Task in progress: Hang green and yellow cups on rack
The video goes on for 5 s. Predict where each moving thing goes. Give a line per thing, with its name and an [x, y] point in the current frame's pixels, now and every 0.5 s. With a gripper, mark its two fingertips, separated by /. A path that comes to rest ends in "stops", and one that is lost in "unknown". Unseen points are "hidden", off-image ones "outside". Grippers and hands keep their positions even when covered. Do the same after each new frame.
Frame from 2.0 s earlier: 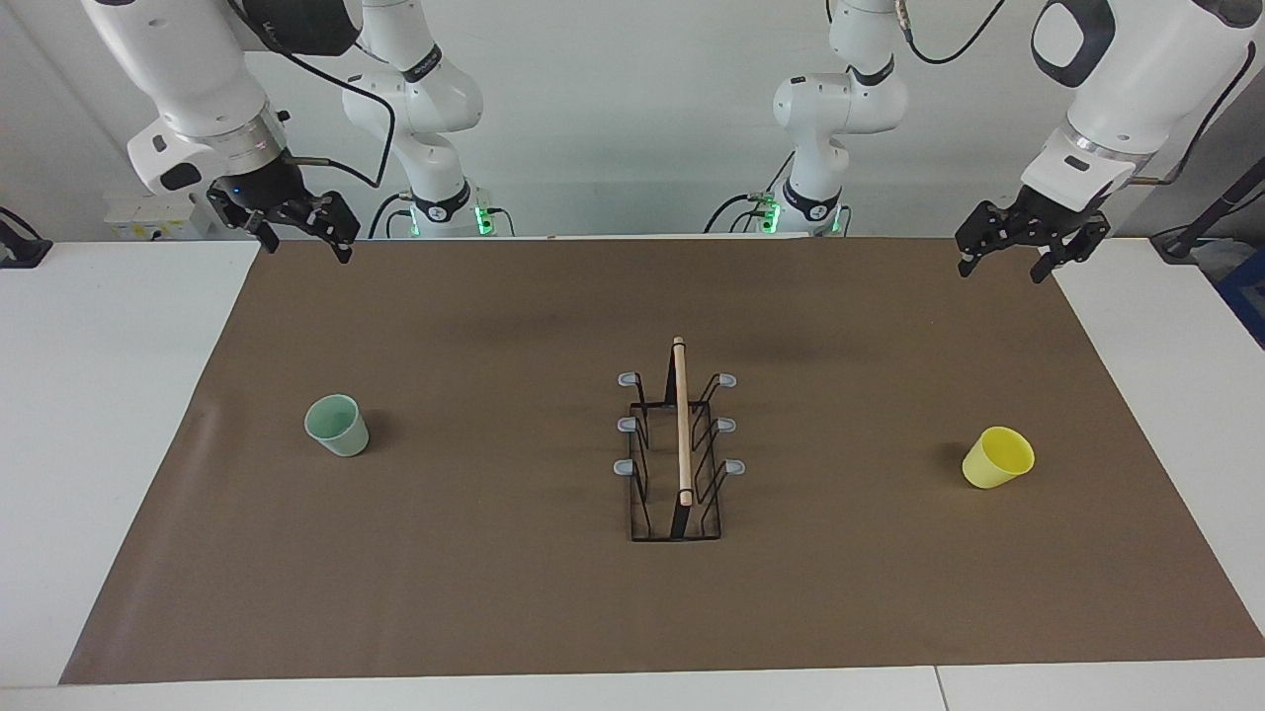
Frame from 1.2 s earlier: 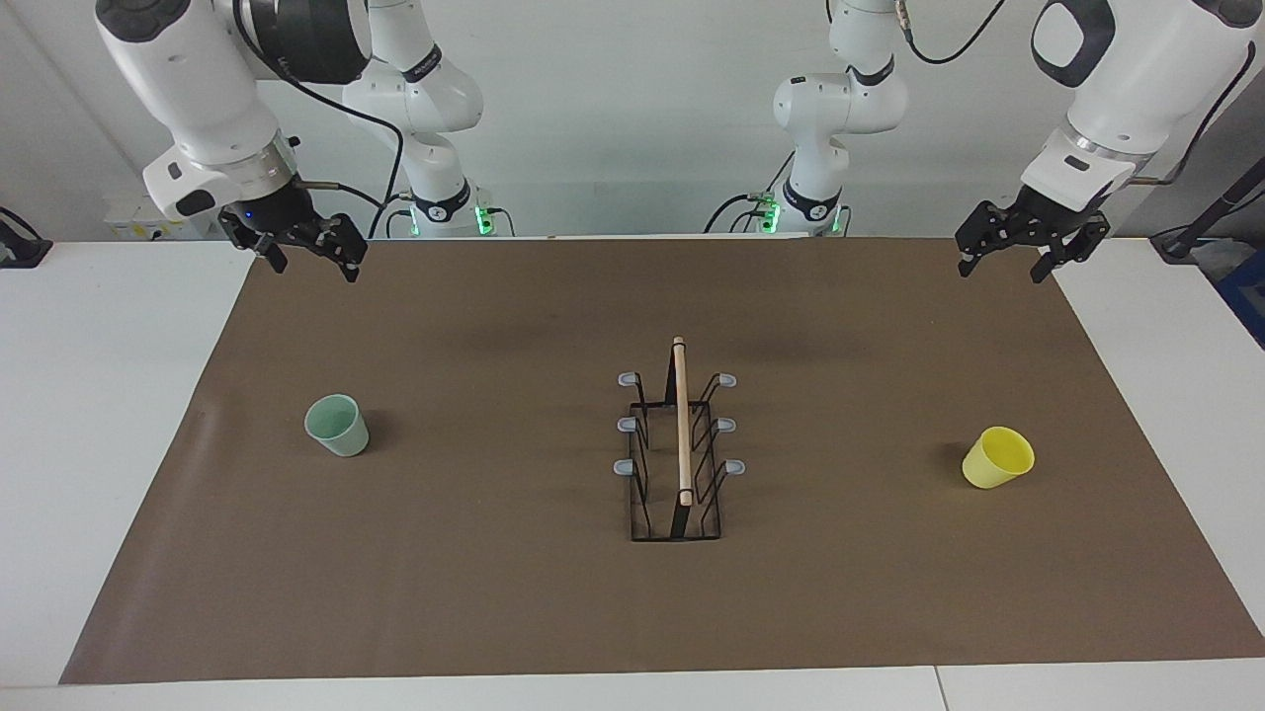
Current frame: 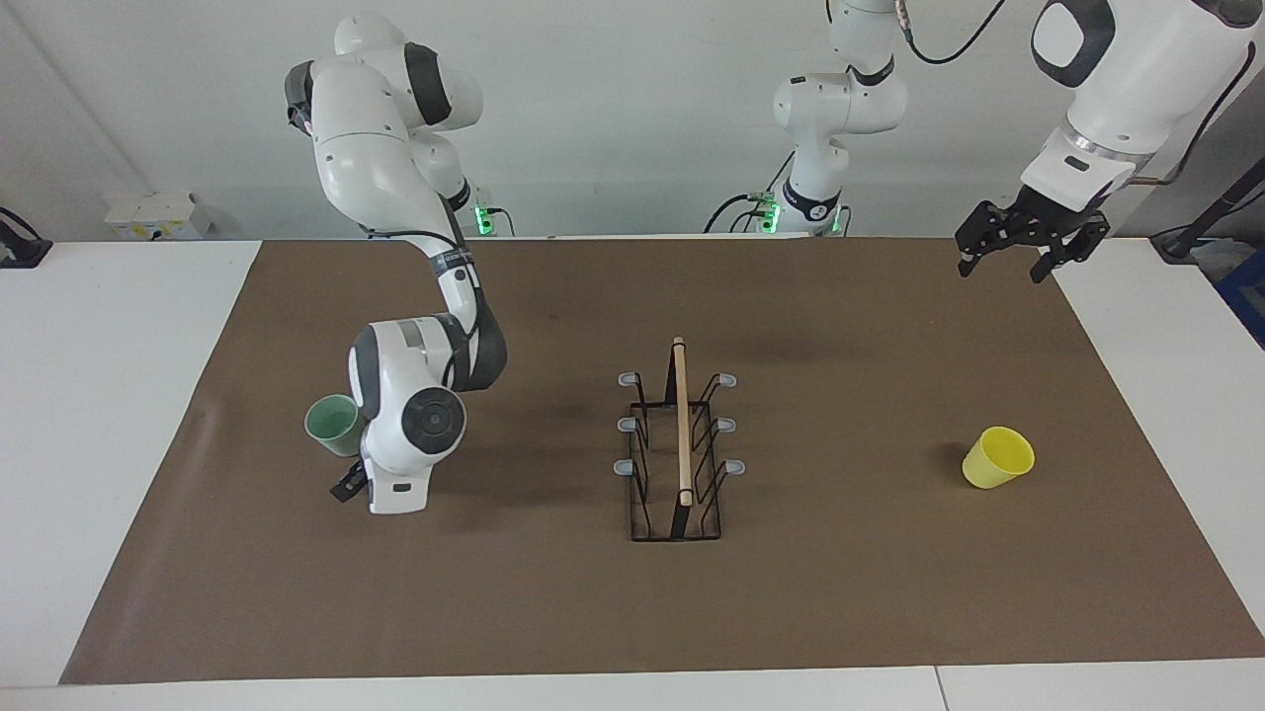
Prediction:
green cup: [336, 425] [336, 425] [330, 425] [331, 423] [328, 420] [320, 417] [335, 400] [380, 367] [408, 373] [448, 356] [486, 340]
robot's left gripper: [968, 271]/[1035, 276] [968, 271]/[1034, 276] [967, 271]/[1034, 276] [967, 271]/[1034, 276] [967, 271]/[1034, 276] [966, 271]/[1033, 276] [965, 270]/[1032, 276] [969, 277]/[1035, 282] [1029, 356]/[1090, 352] [1059, 434]/[1102, 414] [1066, 488]/[1090, 456]
robot's right gripper: [346, 483]/[391, 443] [352, 475]/[373, 426] [341, 467]/[357, 417] [341, 457]/[354, 406] [329, 452]/[339, 402] [315, 447]/[323, 409] [324, 438]/[339, 407] [372, 400]/[400, 374] [405, 401]/[439, 377] [436, 385]/[476, 358] [488, 374]/[526, 339]

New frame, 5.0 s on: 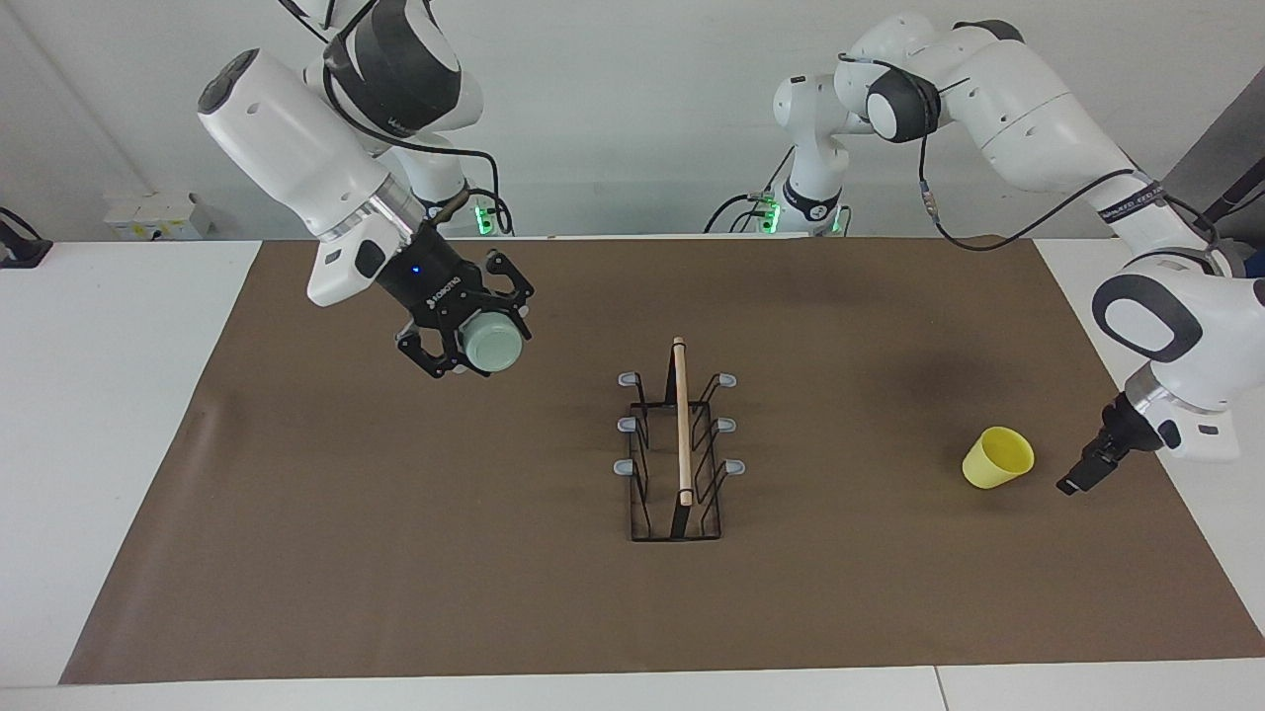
green cup: [486, 340] [507, 335] [562, 321] [576, 328] [604, 337] [617, 345] [627, 351] [633, 356] [637, 360] stops
robot's left gripper: [1066, 488]/[1090, 455] [1050, 477]/[1051, 437] [1054, 484]/[1036, 438] [1086, 477]/[1051, 431] [1064, 497]/[1026, 449] [1040, 496]/[1003, 449] [1010, 488]/[971, 443] [1008, 483]/[967, 441] [1011, 489]/[968, 448] [1001, 493]/[965, 460] [1012, 501]/[977, 470]
robot's right gripper: [488, 374]/[526, 339] [513, 380]/[551, 343] [561, 359]/[598, 329] [580, 361]/[615, 335] [612, 367]/[644, 341] [624, 375]/[655, 349] [630, 377]/[660, 351] [633, 387]/[664, 361] stops

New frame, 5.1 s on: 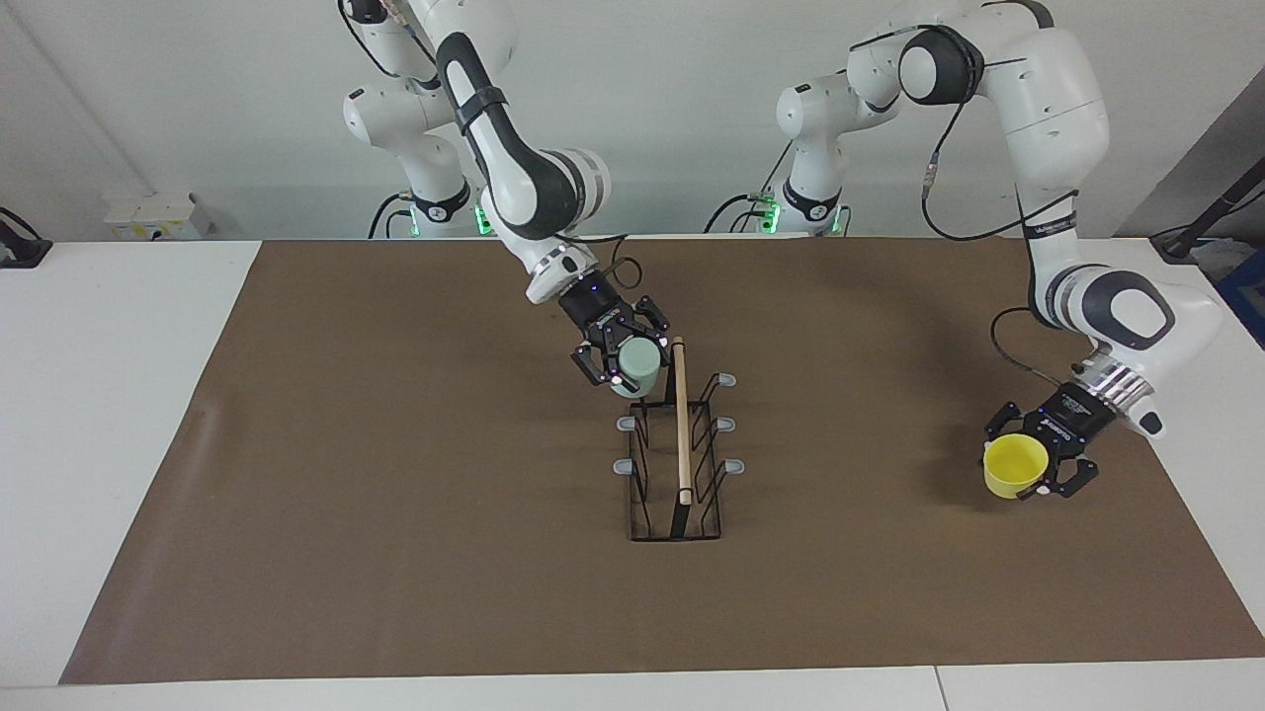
green cup: [636, 367] [637, 391] stops
yellow cup: [1014, 464] [1030, 433] [992, 402] [924, 383] [864, 386] [822, 386] [801, 372] [780, 350] [770, 347] [776, 357] [765, 367]
robot's left gripper: [1020, 499]/[984, 469] [1046, 466]/[1015, 435] [1004, 434]/[987, 404] [911, 417]/[917, 389] [849, 415]/[871, 389] [812, 414]/[845, 392] [788, 404]/[823, 382] [782, 378]/[815, 357] [765, 371]/[800, 354] [778, 386]/[811, 367] [749, 388]/[782, 370]
robot's right gripper: [640, 393]/[668, 368] [624, 393]/[667, 357] [570, 367]/[623, 338] [488, 395]/[545, 375] [420, 434]/[478, 412] [373, 454]/[415, 426] [355, 456]/[393, 414] [325, 437]/[379, 399] [314, 384]/[383, 368] [305, 309]/[378, 311] [315, 283]/[383, 290]

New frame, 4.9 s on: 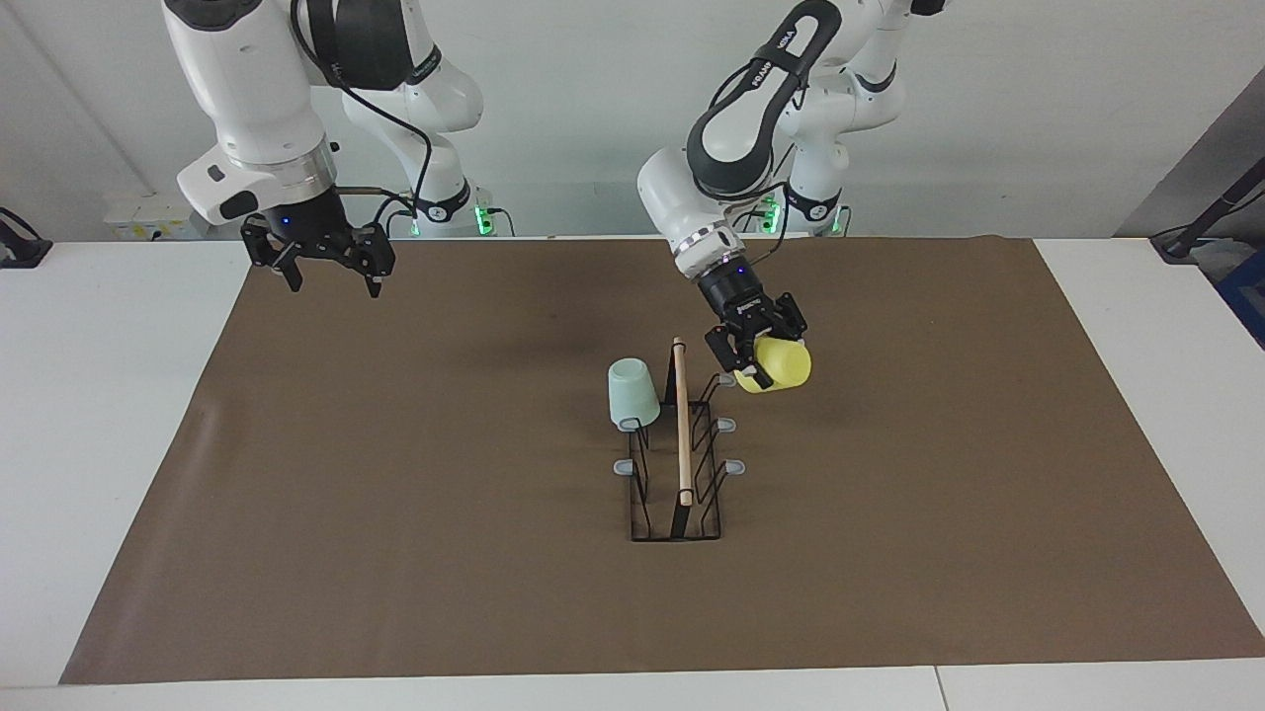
yellow cup: [773, 365] [744, 372] [730, 382] [717, 399] stops
robot's left gripper: [757, 389]/[789, 371] [741, 397]/[774, 380] [720, 398]/[757, 379] [705, 386]/[750, 362] [733, 404]/[783, 373] [781, 406]/[841, 378] [798, 391]/[863, 374] [834, 360]/[901, 358] [895, 323]/[962, 332] [927, 288]/[996, 298] [951, 261]/[1020, 272]
robot's right gripper: [311, 279]/[380, 287] [313, 284]/[379, 291] [270, 282]/[337, 288] [271, 282]/[338, 287] [270, 281]/[338, 286] [269, 262]/[337, 267] [266, 263]/[334, 267] [277, 261]/[347, 263] stops

